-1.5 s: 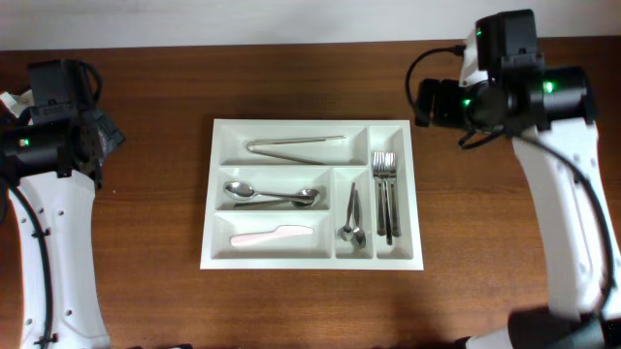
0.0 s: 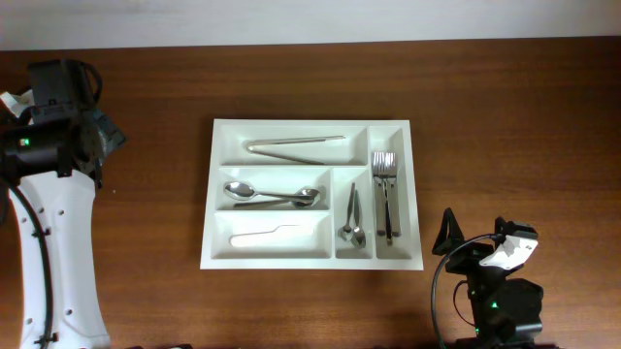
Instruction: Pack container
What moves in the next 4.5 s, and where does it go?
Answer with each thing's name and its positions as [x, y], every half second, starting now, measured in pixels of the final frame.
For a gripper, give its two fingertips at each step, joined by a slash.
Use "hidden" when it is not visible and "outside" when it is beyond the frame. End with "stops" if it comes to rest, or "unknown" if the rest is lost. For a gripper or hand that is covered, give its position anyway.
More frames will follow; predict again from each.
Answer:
robot's left gripper: [43, 171]/[93, 135] [43, 171]/[93, 135] [43, 171]/[93, 135] [38, 172]/[89, 133] outside/[56, 138] [100, 201]/[158, 180] [141, 232]/[193, 219] stops

